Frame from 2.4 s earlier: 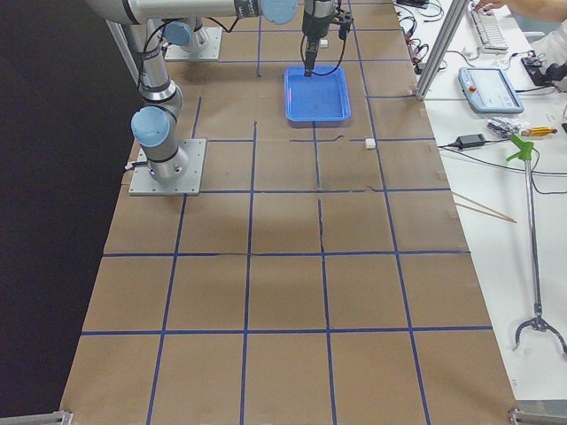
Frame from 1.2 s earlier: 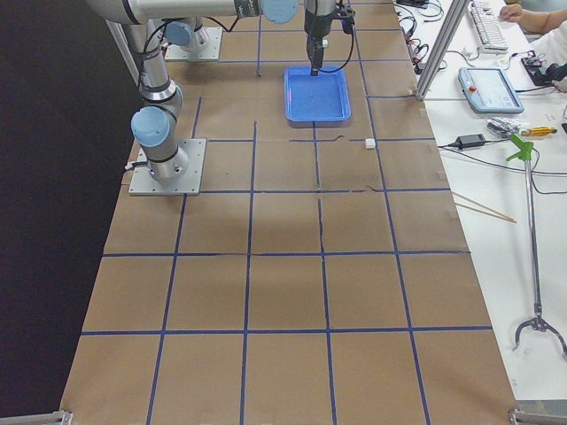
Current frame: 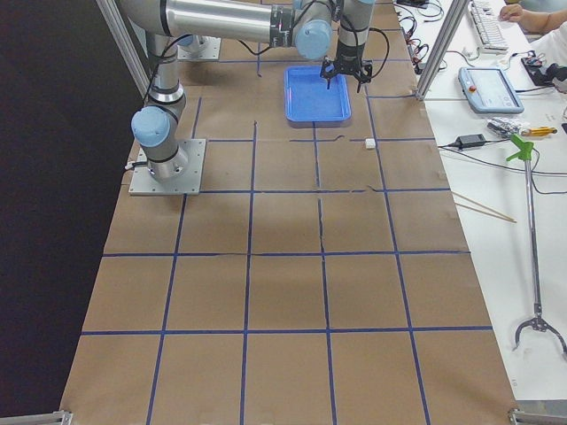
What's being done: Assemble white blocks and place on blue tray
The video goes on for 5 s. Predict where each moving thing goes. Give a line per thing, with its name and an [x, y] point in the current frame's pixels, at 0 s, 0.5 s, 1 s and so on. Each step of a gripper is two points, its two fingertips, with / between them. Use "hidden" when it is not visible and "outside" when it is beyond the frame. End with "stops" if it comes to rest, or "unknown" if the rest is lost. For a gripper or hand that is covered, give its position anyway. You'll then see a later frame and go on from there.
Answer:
small white block: hidden hidden hidden [324, 42] [325, 40] [325, 41] [322, 55] [320, 69] [315, 77] [313, 82] [312, 83]
robot's left gripper: [316, 37]/[316, 49] [318, 28]/[318, 39] [322, 31]/[323, 42] [322, 38]/[322, 47] [322, 41]/[322, 47] [325, 39]/[325, 43] [328, 51]/[323, 55] [322, 69]/[315, 71] [317, 78]/[309, 80] [315, 82]/[308, 83] [315, 84]/[307, 85]
robot's right gripper: [331, 88]/[358, 91] [364, 99]/[391, 98] [374, 107]/[399, 105] [370, 122]/[393, 122] [363, 131]/[386, 130] [363, 139]/[386, 137] [362, 141]/[384, 139] [361, 142]/[381, 141] [364, 143]/[377, 142] [366, 143]/[374, 142] [370, 138]/[378, 138]

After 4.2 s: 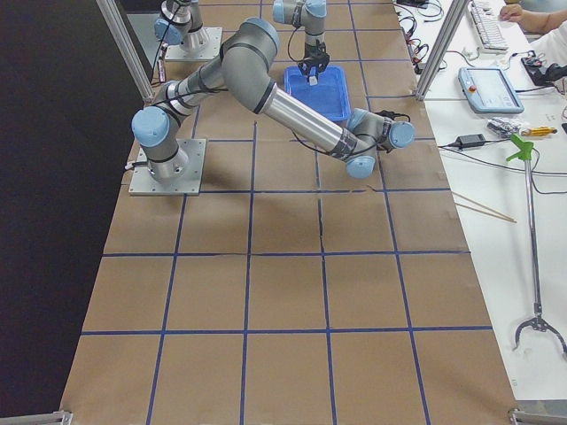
robot's left gripper: [315, 80]/[308, 81] [315, 83]/[308, 84] [316, 84]/[306, 85] [321, 79]/[307, 81] [325, 55]/[307, 58] [323, 18]/[305, 24] outside/[306, 7] outside/[303, 2] stops
robot's right gripper: [365, 143]/[375, 142] [367, 142]/[375, 141] [371, 135]/[380, 134] [368, 126]/[377, 127] [356, 118]/[365, 118] [340, 106]/[349, 107] [324, 93]/[332, 93] [308, 88]/[316, 88] stops

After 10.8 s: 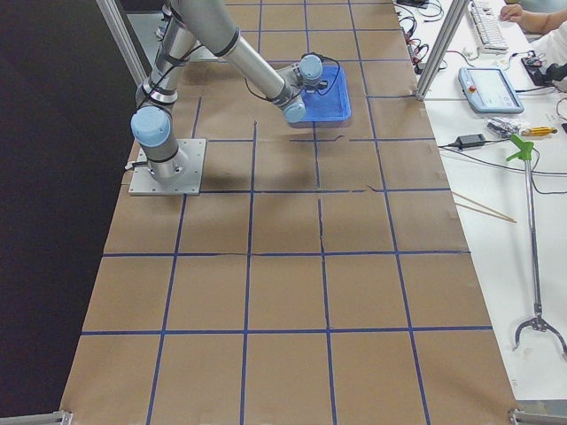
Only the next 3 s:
robot's right gripper: [306, 88]/[315, 89] [304, 88]/[317, 89] [306, 88]/[326, 89] [312, 85]/[332, 92] [320, 82]/[334, 96] [314, 69]/[319, 86] [306, 61]/[308, 78]

